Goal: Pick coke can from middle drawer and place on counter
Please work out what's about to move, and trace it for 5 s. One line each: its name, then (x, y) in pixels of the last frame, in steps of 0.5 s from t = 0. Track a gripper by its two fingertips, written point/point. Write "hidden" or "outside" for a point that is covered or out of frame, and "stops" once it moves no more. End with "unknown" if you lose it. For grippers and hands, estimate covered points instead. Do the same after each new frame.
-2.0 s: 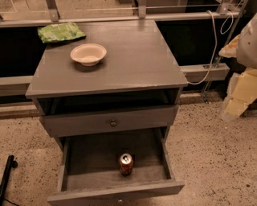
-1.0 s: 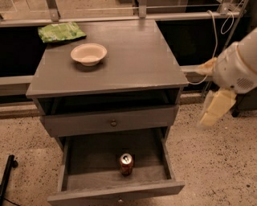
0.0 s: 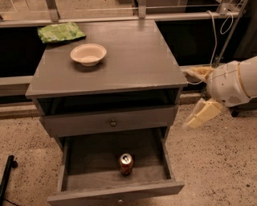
white gripper with yellow fingers: (183, 70)/(184, 127) (178, 85)/(175, 137) (172, 99)/(166, 147) (169, 112)/(159, 156) (168, 117)/(158, 159) (167, 121)/(157, 162) (163, 128)/(155, 167) (152, 132)/(145, 171) (144, 135)/(137, 174) (139, 137)/(132, 175) (134, 140)/(127, 177)

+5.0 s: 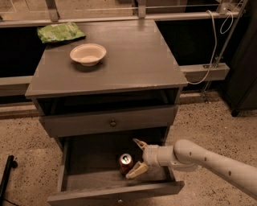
red coke can: (126, 164) (126, 164) (125, 165) (124, 163) (126, 151) (129, 140) (131, 139) (131, 136) (129, 125) (125, 107) (129, 83)
white gripper with yellow fingers: (134, 140)/(127, 177) (131, 146)/(124, 177) (125, 154)/(120, 170) (125, 152)/(120, 168) (126, 140)/(122, 157) (128, 129)/(127, 147) (129, 127)/(131, 145) (128, 124)/(130, 143) (125, 113)/(129, 132) (119, 93)/(127, 115) (123, 68)/(131, 91)

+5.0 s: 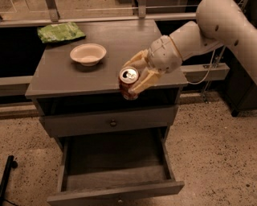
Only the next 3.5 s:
red coke can: (129, 83) (139, 69) (145, 61) stops
white gripper with yellow fingers: (123, 68)/(131, 91) (135, 53)/(137, 72) (142, 45)/(142, 60) (144, 48)/(142, 61) (144, 48)/(142, 61) (146, 46)/(142, 62) (151, 41)/(145, 68) (164, 25)/(160, 61)

